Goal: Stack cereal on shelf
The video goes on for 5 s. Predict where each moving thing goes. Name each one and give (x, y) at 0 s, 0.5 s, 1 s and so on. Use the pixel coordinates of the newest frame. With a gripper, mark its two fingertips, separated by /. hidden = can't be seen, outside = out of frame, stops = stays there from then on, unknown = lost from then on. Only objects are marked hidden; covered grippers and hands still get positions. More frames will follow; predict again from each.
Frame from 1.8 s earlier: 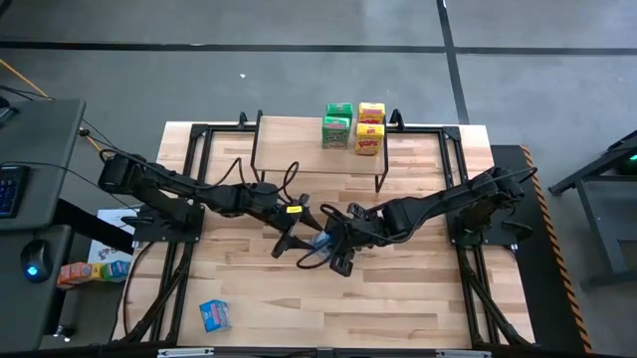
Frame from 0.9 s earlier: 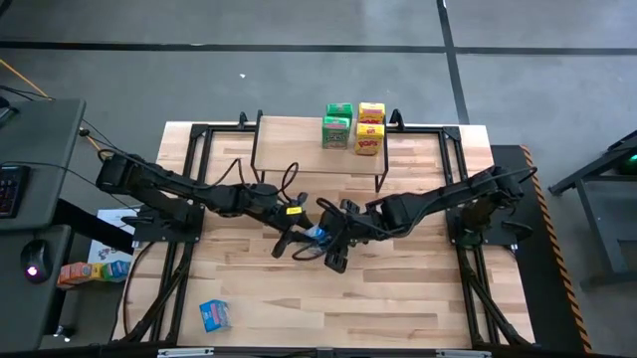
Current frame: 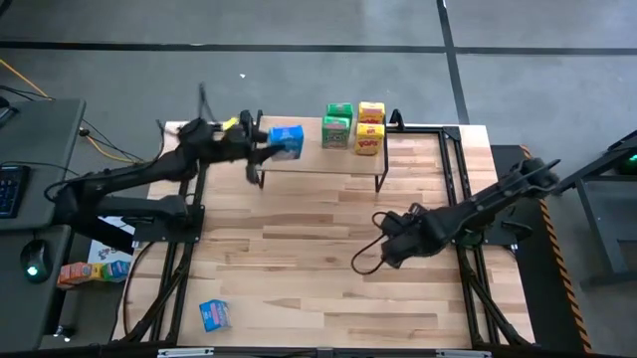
small blue cereal box: (286, 142) (299, 126) stops
robot's left gripper: (285, 138)/(286, 145) (297, 120)/(297, 126) (300, 122)/(301, 127) (300, 121)/(302, 131) (289, 118)/(293, 130) (285, 120)/(289, 132) (261, 117)/(266, 130) (278, 178)/(275, 194) (277, 203)/(273, 220) (269, 244)/(258, 260) (254, 286)/(241, 299)
robot's right gripper: (389, 241)/(397, 228) (370, 243)/(375, 230) (369, 242)/(375, 229) (369, 242)/(375, 229) (369, 241)/(375, 228) (368, 241)/(374, 228) (367, 236)/(373, 222) (355, 222)/(360, 206) (346, 215)/(349, 198) stops

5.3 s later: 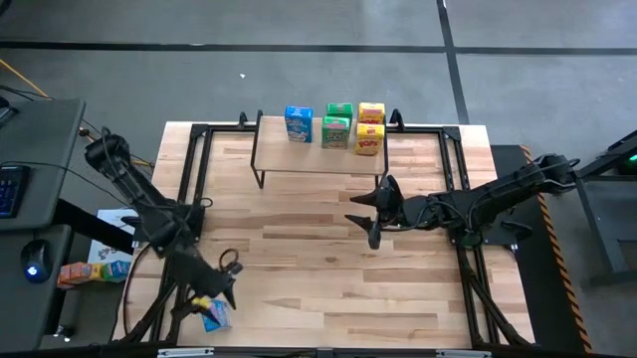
small blue cereal box: (214, 315) (214, 315) (214, 315) (215, 316) (216, 317) (219, 317) (236, 289) (277, 187) (297, 138) (300, 144) (301, 142)
robot's left gripper: (235, 310)/(220, 324) (222, 312)/(209, 327) (220, 318)/(206, 329) (221, 316)/(206, 325) (222, 315)/(207, 323) (226, 313)/(213, 320) (237, 298)/(229, 304) (276, 160)/(275, 171) (287, 135)/(287, 144) (296, 138)/(294, 146) (300, 134)/(297, 145)

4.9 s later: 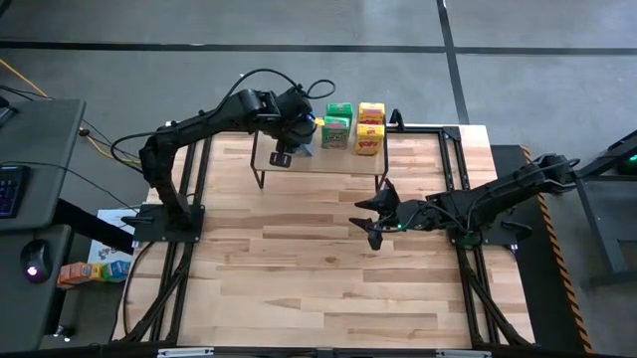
robot's left gripper: (300, 135)/(297, 145) (299, 133)/(297, 146) (301, 123)/(298, 136) (298, 129)/(295, 142) (302, 133)/(300, 146) (302, 129)/(299, 142) (300, 126)/(298, 140) (300, 126)/(299, 140) (302, 122)/(300, 139) (298, 101)/(302, 118) (284, 164)/(284, 165)

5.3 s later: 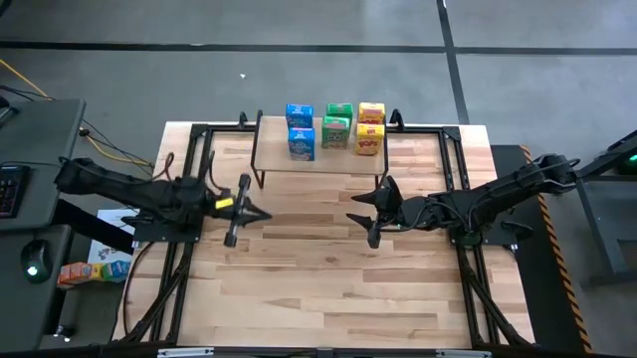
robot's left gripper: (273, 215)/(273, 215) (258, 210)/(258, 210) (255, 211)/(255, 211) (255, 212)/(255, 212) (255, 212)/(255, 212) (255, 212)/(255, 212) (254, 222)/(254, 222) (250, 217)/(250, 217) stops
robot's right gripper: (346, 214)/(351, 199) (352, 210)/(357, 195) (380, 206)/(381, 205) (392, 205)/(392, 205) (396, 208)/(396, 208) stops

